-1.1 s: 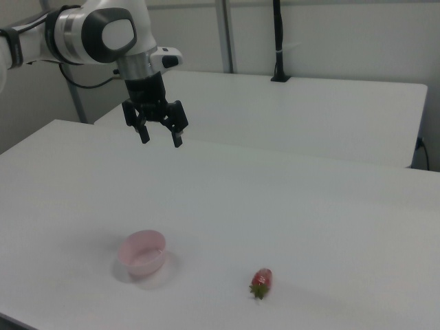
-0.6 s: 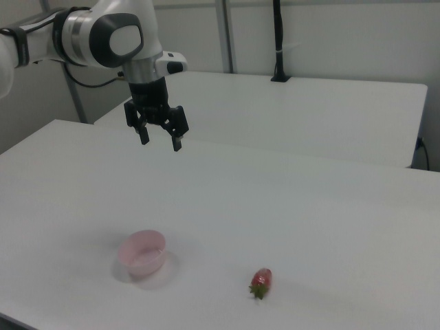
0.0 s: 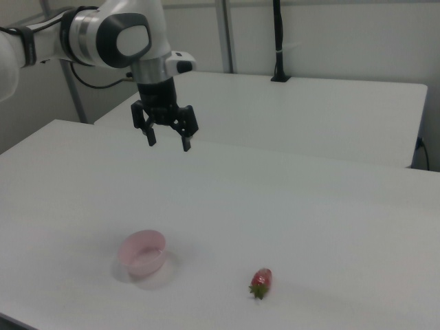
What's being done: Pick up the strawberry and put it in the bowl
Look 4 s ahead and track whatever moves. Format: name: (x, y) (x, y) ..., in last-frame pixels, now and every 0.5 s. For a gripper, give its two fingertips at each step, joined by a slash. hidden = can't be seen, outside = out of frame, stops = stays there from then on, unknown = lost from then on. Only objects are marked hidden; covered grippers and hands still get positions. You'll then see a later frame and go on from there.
red strawberry: (261, 283) (261, 283) (261, 283) (261, 283) (254, 260) (243, 226) (216, 225) (183, 238) (150, 251)
gripper: (187, 150)/(155, 145) (247, 200)/(210, 196) (279, 268)/(241, 264) (283, 290)/(250, 287) (276, 286)/(260, 285) (263, 257)/(249, 255) (198, 203)/(185, 202) (154, 227)/(141, 226) (159, 237)/(128, 234)

